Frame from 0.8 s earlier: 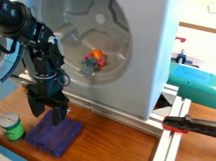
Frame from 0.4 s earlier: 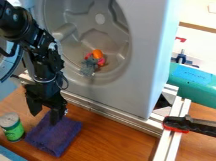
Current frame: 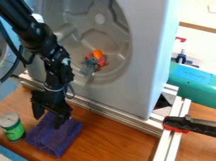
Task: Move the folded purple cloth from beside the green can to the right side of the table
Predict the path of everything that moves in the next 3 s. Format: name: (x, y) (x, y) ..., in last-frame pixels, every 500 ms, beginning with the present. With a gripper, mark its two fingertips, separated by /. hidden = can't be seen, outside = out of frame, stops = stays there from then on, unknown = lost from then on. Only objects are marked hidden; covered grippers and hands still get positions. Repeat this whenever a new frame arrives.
folded purple cloth: (54, 133) (55, 135) (68, 139) (98, 148) (127, 156) stops
black robot gripper: (37, 119)/(56, 128) (44, 128)/(61, 138) (60, 137)/(77, 146) (90, 148)/(110, 154) (120, 159)/(142, 160) (94, 143)/(119, 152) (44, 134)/(66, 146)

